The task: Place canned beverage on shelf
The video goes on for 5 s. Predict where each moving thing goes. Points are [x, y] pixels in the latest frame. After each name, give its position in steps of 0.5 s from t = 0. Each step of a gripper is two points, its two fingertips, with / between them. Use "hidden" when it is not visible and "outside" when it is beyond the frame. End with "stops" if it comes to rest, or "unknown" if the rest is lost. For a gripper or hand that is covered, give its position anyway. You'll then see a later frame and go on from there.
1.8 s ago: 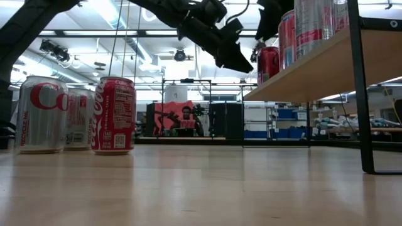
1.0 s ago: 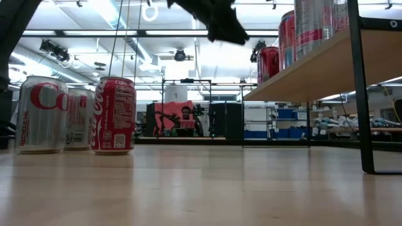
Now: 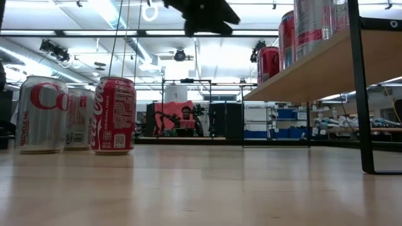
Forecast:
robot's left gripper: [233, 32]/[239, 23] [207, 31]/[214, 20] [208, 37]/[216, 27] [216, 34]/[222, 30] [218, 35]/[224, 22] [219, 3]/outside [204, 1]/outside [201, 5]/outside stops
robot's right gripper: outside outside outside outside outside outside outside outside outside outside/[326, 3] outside/[324, 4]

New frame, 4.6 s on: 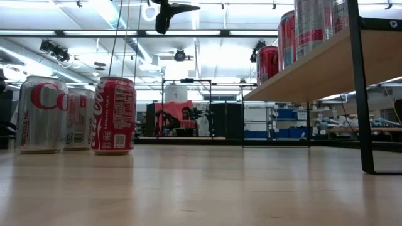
slim white Celsius can: [339, 9] [339, 9] [339, 9] [339, 9] [339, 9] [339, 9] [343, 8] [351, 6] [363, 5] stops
robot's right gripper: outside/[326, 4] outside/[324, 5] outside/[321, 12] outside/[321, 13] outside/[318, 13] outside/[322, 9] outside/[322, 4] outside outside outside outside/[346, 1]

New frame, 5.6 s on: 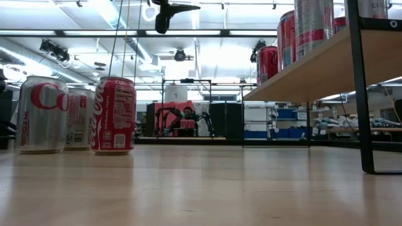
silver Diet Coke can: [79, 119] [79, 119] [79, 119] [79, 119] [79, 119] [79, 119] [79, 119] [79, 119] [79, 119] [85, 119] [104, 112]
robot's left gripper: [201, 7]/outside [201, 6]/outside outside outside [161, 17]/[165, 3] [118, 65]/[127, 52] [92, 73]/[106, 67] [76, 89]/[97, 83] [74, 101]/[96, 96] [75, 109]/[95, 107] [101, 100]/[118, 94]

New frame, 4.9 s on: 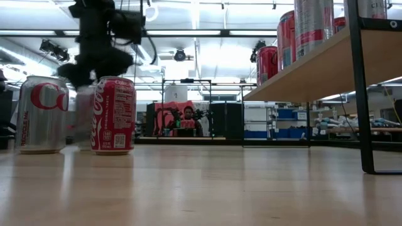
silver Diet Coke can: [90, 118] [156, 86] [205, 59] [210, 65] [199, 94] [194, 103] [192, 105] stops
robot's left gripper: [87, 106]/[105, 102] [151, 78]/[166, 68] [196, 54]/[210, 37] [200, 59]/[219, 34] [189, 85]/[209, 65] [188, 92]/[215, 70] [197, 50]/[222, 18] [185, 11]/outside outside outside outside

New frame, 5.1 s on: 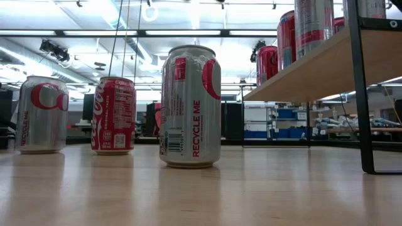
silver Diet Coke can: [191, 106] [191, 106] [191, 106] [191, 106] [191, 106] [191, 106] [191, 106] [192, 106] [195, 106] [226, 79] [271, 39]
robot's right gripper: outside/[186, 6] outside/[187, 25] outside outside/[205, 4] outside outside [159, 22]/[168, 50] [179, 63]/[182, 78] [190, 75]/[190, 87] [202, 48]/[200, 65] outside

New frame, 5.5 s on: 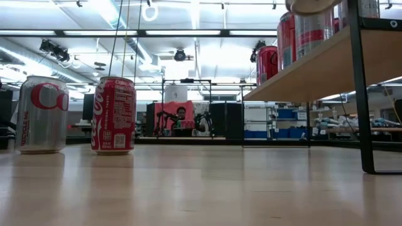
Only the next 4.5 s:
silver Diet Coke can: [312, 1] [349, 0] [383, 2] [399, 4] stops
robot's left gripper: outside outside outside outside outside outside outside outside [129, 34]/[141, 17] [101, 65]/[114, 57]
robot's right gripper: outside outside outside outside outside/[398, 2] outside outside outside outside outside

